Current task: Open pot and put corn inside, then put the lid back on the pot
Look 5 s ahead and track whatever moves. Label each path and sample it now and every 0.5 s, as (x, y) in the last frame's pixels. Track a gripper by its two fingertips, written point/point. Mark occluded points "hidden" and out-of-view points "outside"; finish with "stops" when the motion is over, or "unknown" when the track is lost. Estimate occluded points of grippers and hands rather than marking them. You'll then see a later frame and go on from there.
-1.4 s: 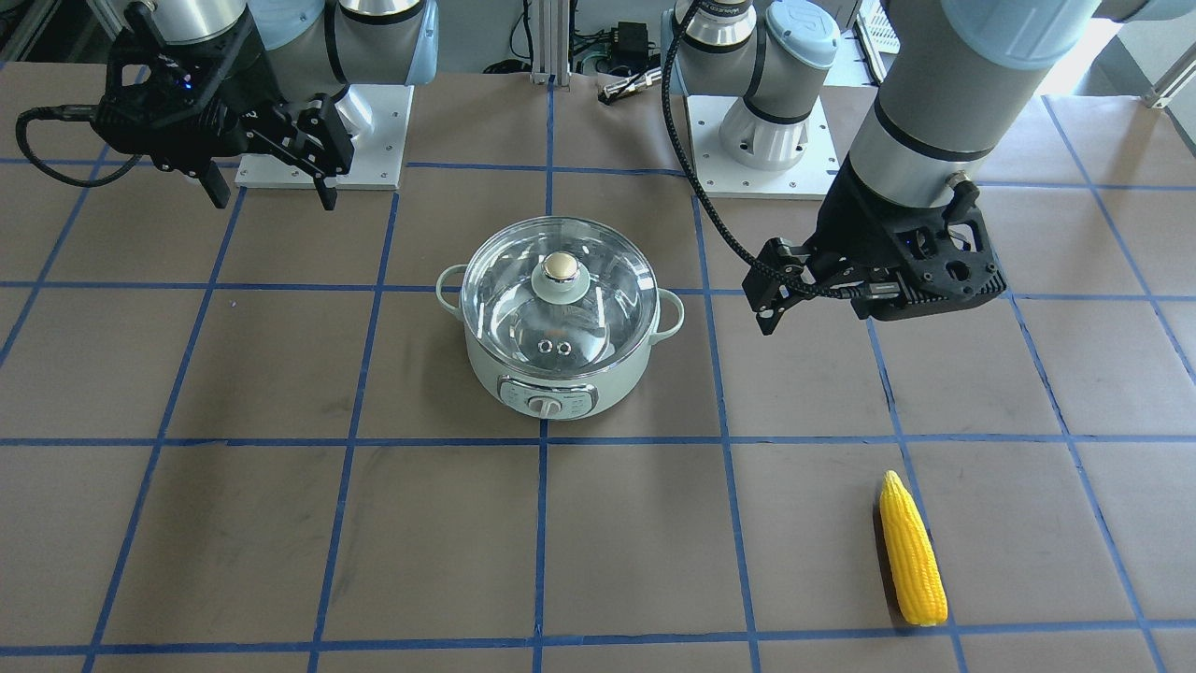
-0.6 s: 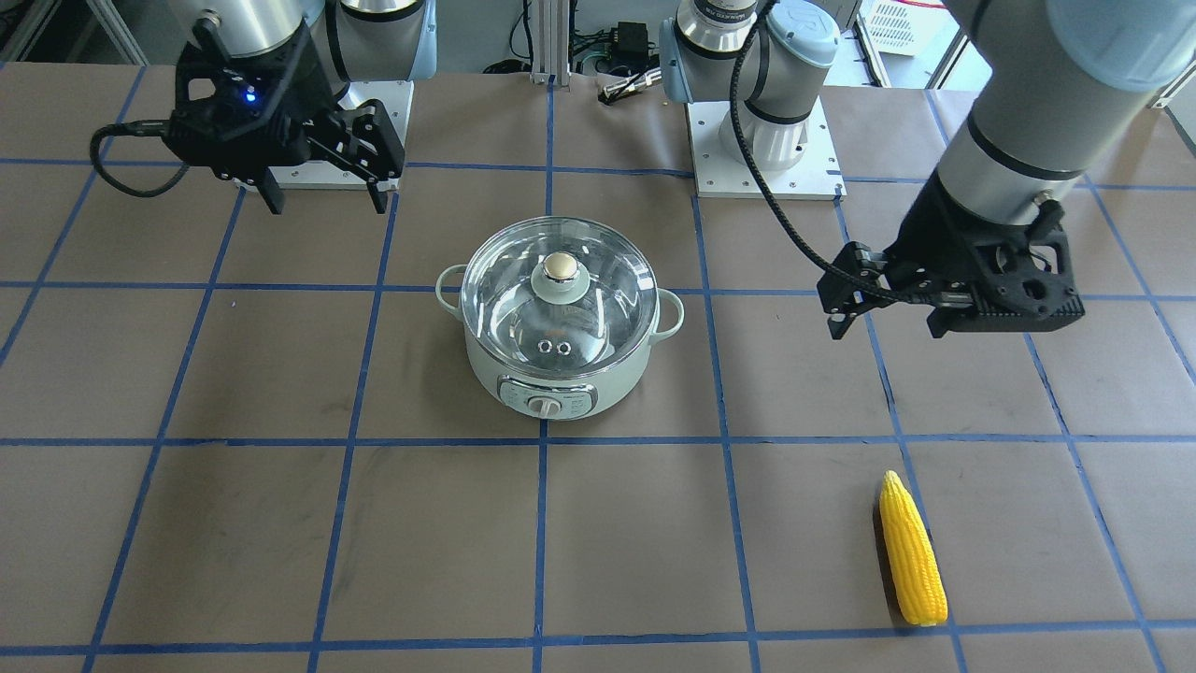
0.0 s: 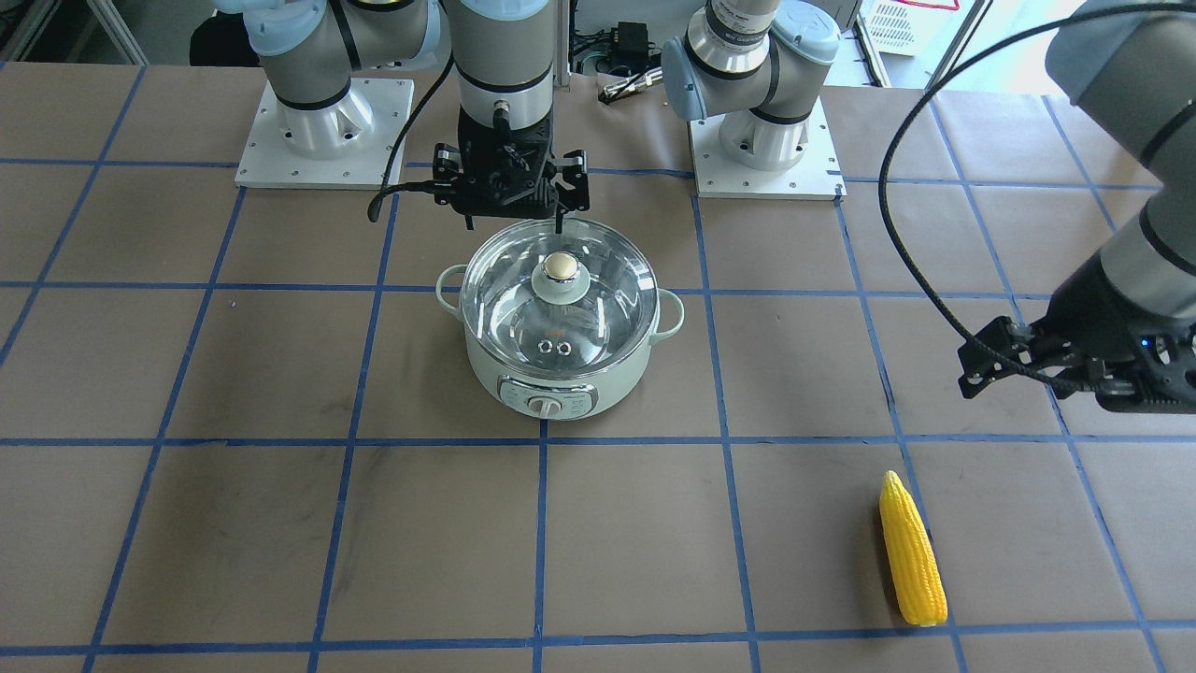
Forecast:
glass pot lid with knob: (559, 293) (559, 293) (559, 293) (559, 293) (552, 295) (536, 299) (520, 303) (476, 298) (404, 283) (332, 269) (305, 264)
yellow corn cob: (912, 550) (912, 550) (912, 550) (912, 550) (910, 546) (906, 536) (901, 526) (847, 482) (743, 405) (639, 327) (594, 301)
robot's left gripper: (1048, 392)/(963, 391) (1021, 483)/(948, 483) (1000, 515)/(931, 518) (959, 551)/(894, 553) (943, 567)/(880, 567) (921, 568)/(889, 569) (927, 559)/(895, 560) (855, 513)/(827, 515) (723, 423)/(693, 424) (637, 337)/(608, 336) (591, 302)/(564, 300)
robot's right gripper: (554, 234)/(473, 229) (574, 253)/(498, 247) (593, 273)/(518, 268) (592, 281)/(522, 276) (587, 284)/(529, 280) (578, 285)/(539, 283) (574, 282)/(532, 280) (447, 276)/(398, 274) (324, 251)/(272, 249) (318, 240)/(266, 238) (322, 239)/(271, 237)

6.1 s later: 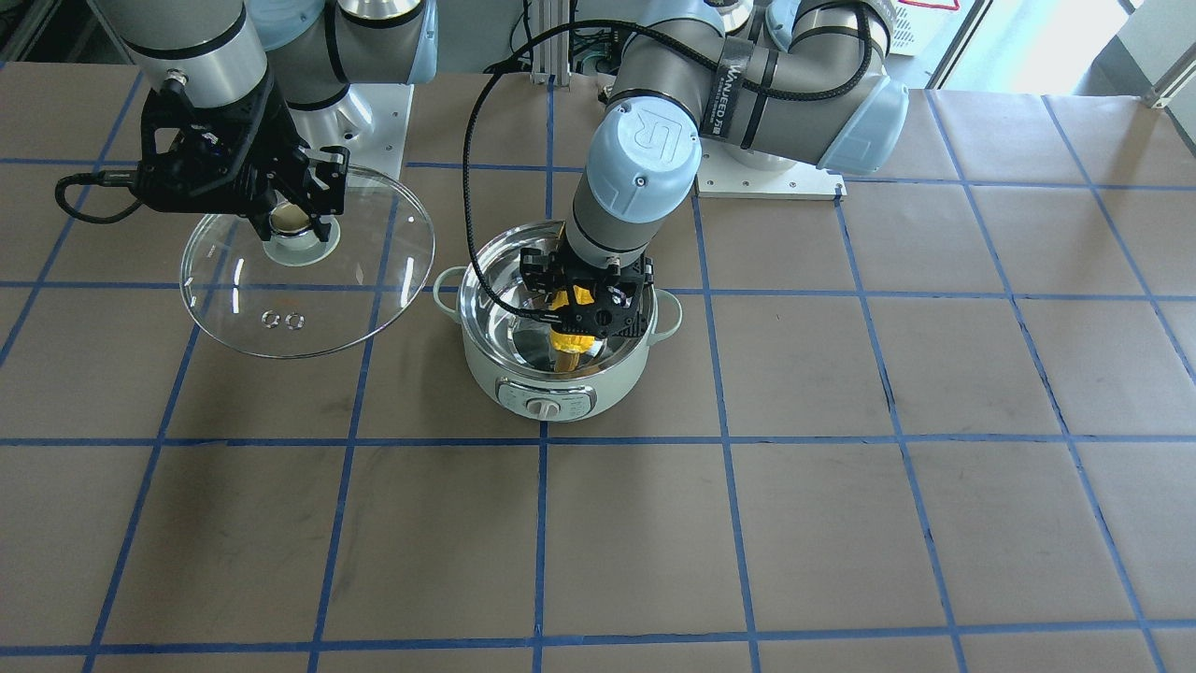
glass pot lid with knob: (308, 264) (348, 264) (387, 265) (431, 269) (481, 279) (532, 288) (559, 293) stops
yellow corn cob: (572, 316) (563, 319) (555, 323) stops
robot's left gripper: (593, 298)/(552, 295) (622, 297)/(549, 298) (697, 335)/(613, 334) (796, 331)/(706, 340) (806, 308)/(716, 317) (821, 311)/(730, 314) (876, 314)/(780, 315) (884, 295)/(788, 292) (870, 280)/(777, 276) stops
robot's right gripper: (323, 239)/(272, 237) (323, 239)/(273, 237) (342, 238)/(293, 236) (498, 256)/(453, 255) (574, 273)/(533, 271) stops

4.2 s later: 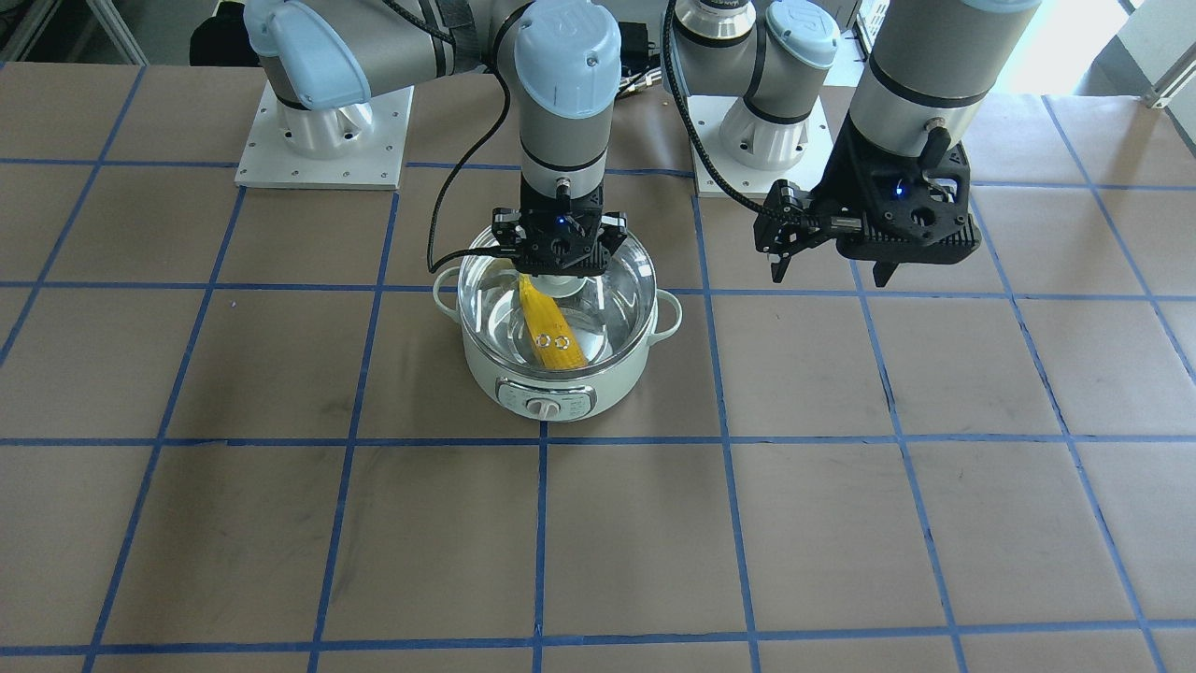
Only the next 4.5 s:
robot's left gripper: (871, 281)/(778, 277) (866, 285)/(774, 281) (863, 286)/(772, 283) (862, 286)/(771, 283) (860, 288)/(770, 284) (861, 287)/(770, 284) (860, 291)/(770, 287) (829, 285)/(740, 275) (838, 287)/(748, 279) (840, 290)/(750, 282)
robot's right gripper: (577, 278)/(538, 276) (577, 278)/(538, 276) (578, 278)/(539, 276) (578, 278)/(538, 276) (579, 280)/(540, 278) (598, 277)/(524, 275) (589, 277)/(512, 276) (443, 270)/(350, 270) (333, 255)/(232, 255) (331, 252)/(230, 253)

